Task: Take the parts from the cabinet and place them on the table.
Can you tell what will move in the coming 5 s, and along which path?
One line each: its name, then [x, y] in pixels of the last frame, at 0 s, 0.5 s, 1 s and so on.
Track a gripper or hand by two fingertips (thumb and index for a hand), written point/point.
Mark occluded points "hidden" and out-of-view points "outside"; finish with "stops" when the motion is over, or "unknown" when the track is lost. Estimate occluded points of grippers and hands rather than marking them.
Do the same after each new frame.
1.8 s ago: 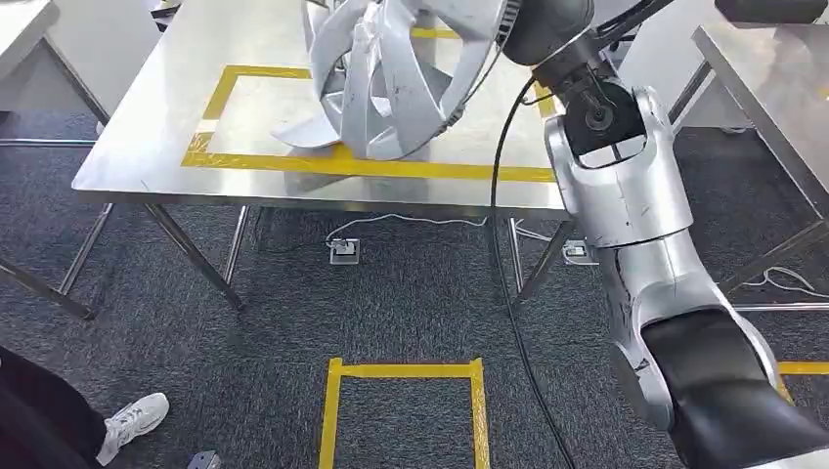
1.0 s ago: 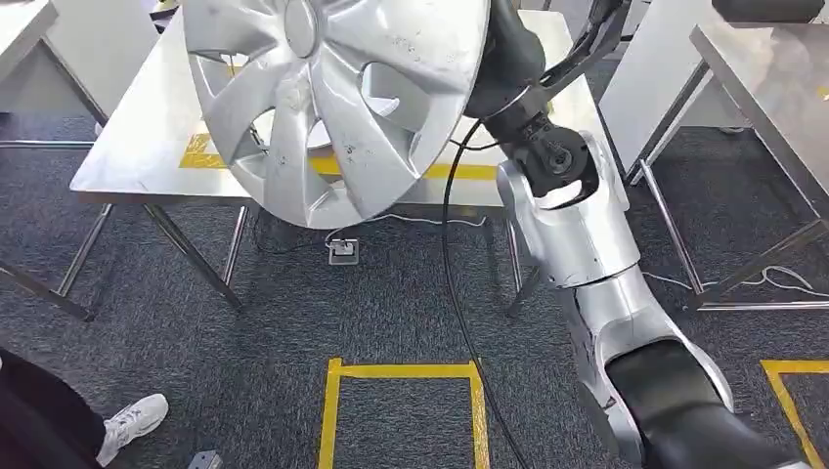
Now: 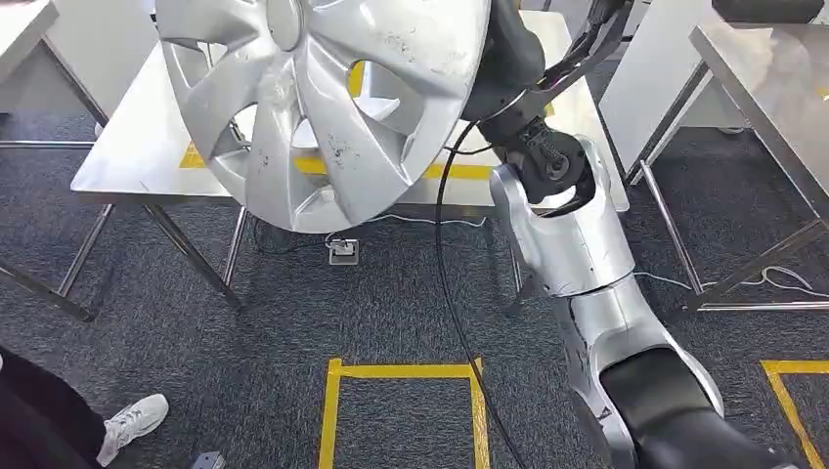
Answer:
silver hubcap: [320, 34] [318, 35] [315, 36] [312, 38] [307, 39] [297, 40] [298, 34] [272, 27] [282, 22] [280, 36] [317, 29]
white mirror cover: [334, 120] [334, 120] [334, 120] [334, 120] [334, 121] [334, 124] [336, 139] [344, 156] [367, 183] [409, 202] [440, 227]
right gripper: [389, 26]/[414, 0] [386, 27]/[412, 0] [384, 28]/[410, 0] [381, 30]/[407, 0] [376, 31]/[402, 0] [367, 32]/[392, 0] [362, 28]/[388, 0] [343, 23]/[369, 0] [352, 18]/[378, 0] [345, 29]/[370, 0] [385, 23]/[411, 0]

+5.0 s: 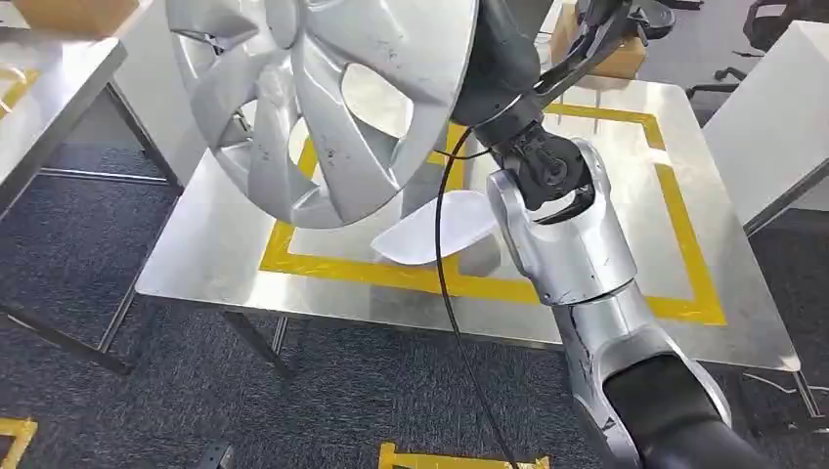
silver hubcap: [317, 29] [315, 39] [272, 32] [355, 3] hidden hidden [453, 8] [463, 15] [479, 26] [504, 29] [529, 32]
right gripper: [385, 23]/[411, 0] [373, 30]/[399, 0] [330, 23]/[356, 0] outside outside outside outside outside outside outside outside
left gripper: [223, 447]/[266, 467] [203, 447]/[249, 467] outside [214, 452]/[256, 467] [214, 446]/[256, 467] [217, 445]/[259, 467] [217, 444]/[259, 467] [213, 442]/[256, 467] [209, 439]/[253, 467] stops

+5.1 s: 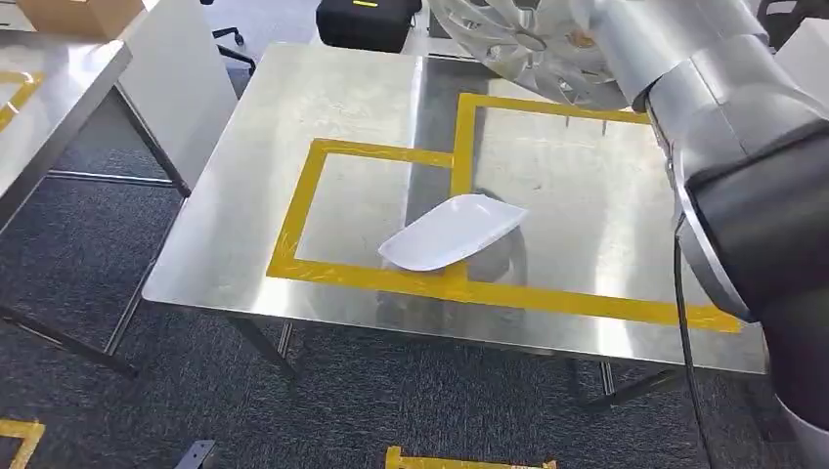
silver hubcap: [534, 32] [512, 30] [532, 25] [585, 45] [632, 69] [633, 91] [646, 134] [654, 137] [661, 140] [654, 137] [644, 132]
right gripper: outside outside outside outside outside [636, 66]/[588, 13] [642, 116]/[584, 66] [645, 125]/[589, 81] [648, 133]/[593, 96] [643, 124]/[587, 80] [637, 109]/[581, 57]

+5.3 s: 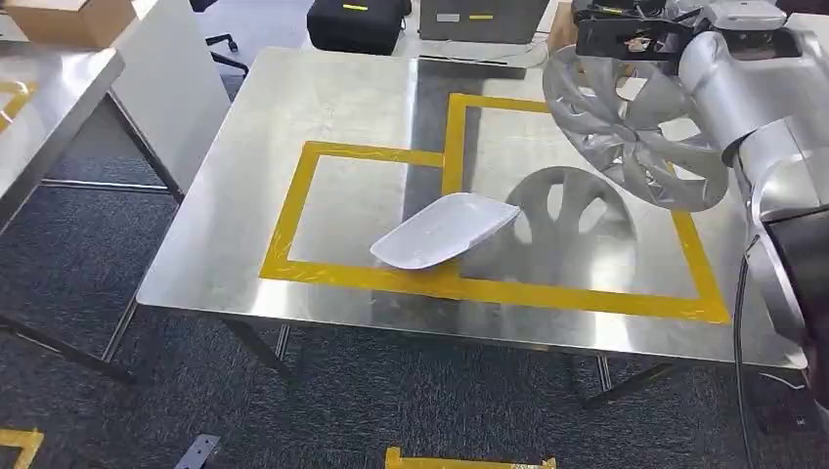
silver hubcap: [635, 127] [609, 122] [606, 127] [605, 131] [606, 133] [609, 141] [595, 199] [579, 241] stops
white mirror cover: [444, 231] [444, 231] [444, 231] [444, 231] [446, 231] [448, 231] [454, 228] [420, 293] [382, 460] [392, 467] hidden
right gripper: [632, 95]/[578, 38] [622, 84]/[560, 31] [624, 80]/[554, 27] [625, 78]/[550, 25] [624, 80]/[550, 23] [630, 99]/[556, 31] [646, 114]/[576, 35] [659, 115]/[593, 32] [662, 91]/[604, 10] stops
left gripper: [210, 437]/[254, 467] [210, 437]/[254, 467] [210, 437]/[254, 467] [210, 439]/[254, 467] [208, 440]/[252, 467] [206, 441]/[251, 467] stops

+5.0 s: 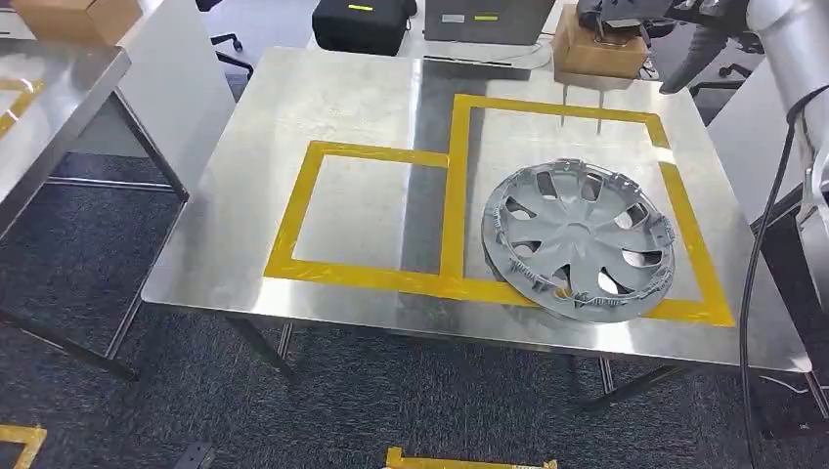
silver hubcap: [579, 241] [587, 249] [596, 257] [599, 261] [594, 258] [589, 256] stops
right gripper: [661, 91]/[602, 10] outside outside outside outside outside outside [693, 467]/[747, 418] [688, 467]/[740, 423] [658, 467]/[703, 419] [656, 467]/[706, 414]

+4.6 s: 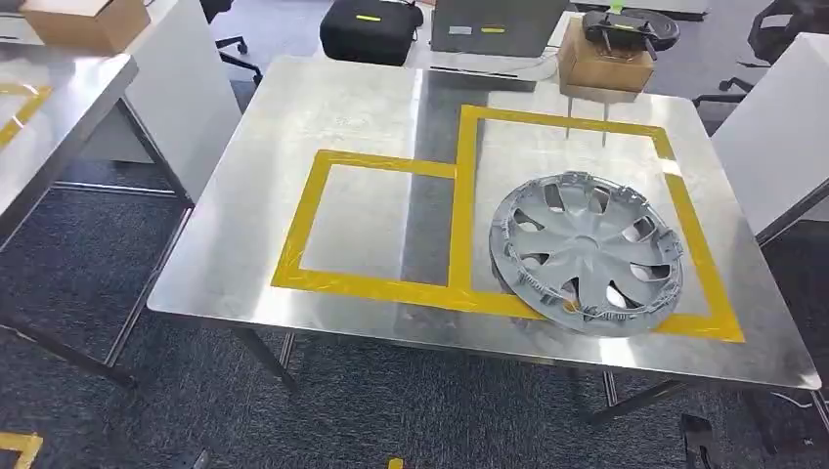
silver hubcap: [586, 254] [587, 254] [580, 248] [575, 231] [579, 209] [586, 187] [581, 161] [576, 135] [570, 109] [558, 88] [544, 76]
white mirror cover: hidden hidden hidden hidden hidden [405, 462] [407, 441] [409, 419] [410, 396] [407, 371] [399, 358]
right gripper: [650, 467]/[694, 417] [658, 467]/[709, 413] [620, 435]/[678, 382] [593, 414]/[649, 358] [586, 409]/[636, 353] [586, 411]/[634, 356] [581, 411]/[628, 356] [576, 412]/[622, 356] [574, 413]/[619, 357] [579, 423]/[622, 371] [570, 442]/[609, 407]
left gripper: [203, 453]/[247, 467] [220, 453]/[262, 467] [209, 452]/[252, 467] [195, 458]/[241, 467] [200, 458]/[245, 467] [212, 452]/[255, 467] [205, 456]/[249, 467] [198, 459]/[242, 467] [193, 461]/[238, 467] [195, 458]/[240, 467] [181, 463]/[228, 467]
human hand: outside outside outside outside outside outside outside outside [60, 267]/[64, 259] [75, 249]/[83, 243] [88, 236]/[98, 229]

